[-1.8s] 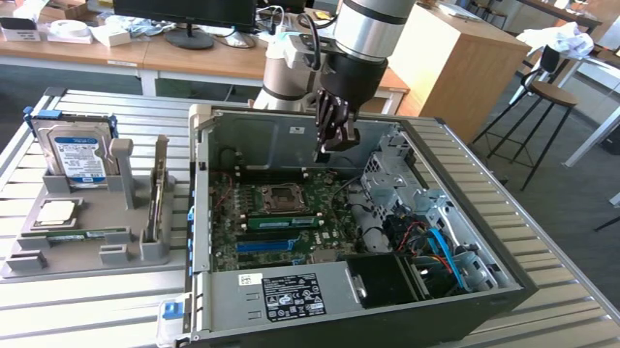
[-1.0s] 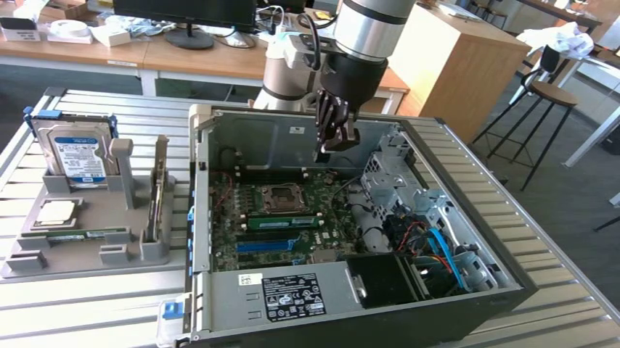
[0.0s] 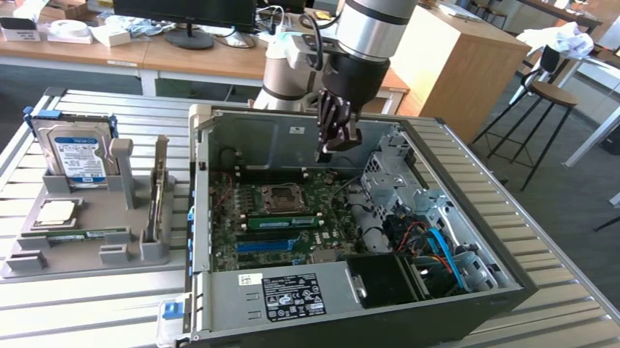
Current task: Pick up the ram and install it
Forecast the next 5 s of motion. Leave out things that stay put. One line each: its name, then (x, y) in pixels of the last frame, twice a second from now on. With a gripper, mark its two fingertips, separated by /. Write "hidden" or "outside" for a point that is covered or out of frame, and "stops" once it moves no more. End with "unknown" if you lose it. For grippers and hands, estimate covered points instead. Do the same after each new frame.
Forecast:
gripper: (321, 161)/(321, 161) (327, 161)/(327, 161) (331, 161)/(331, 161) (335, 161)/(335, 161) (335, 161)/(335, 161) (335, 161)/(335, 161) (335, 162)/(335, 162) (334, 163)/(334, 163) stops

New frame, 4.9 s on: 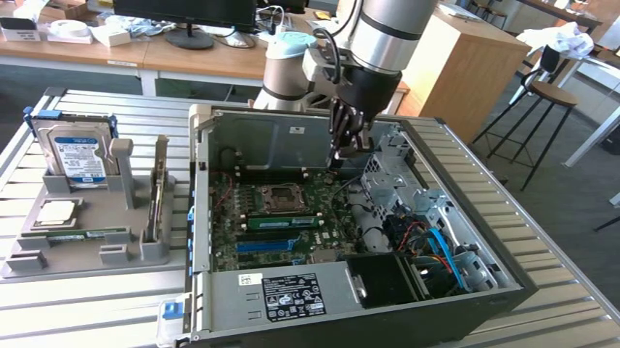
gripper: (333, 167)/(333, 167) (332, 168)/(333, 168) (332, 170)/(332, 170) (332, 171)/(332, 171) (331, 173)/(331, 173) (330, 174)/(330, 174) (330, 176)/(330, 176) (329, 177)/(329, 178) (329, 179)/(329, 179) stops

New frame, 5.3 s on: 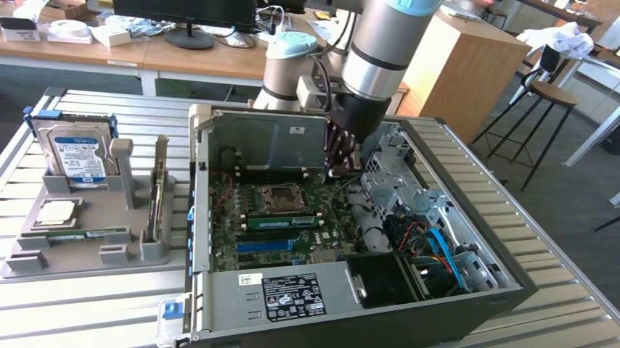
gripper: (327, 183)/(327, 183) (327, 185)/(327, 185) (326, 187)/(326, 187) (326, 188)/(326, 188) (325, 190)/(325, 190) (324, 192)/(324, 192) (324, 194)/(324, 194) (323, 196)/(323, 196) (322, 198)/(322, 198) stops

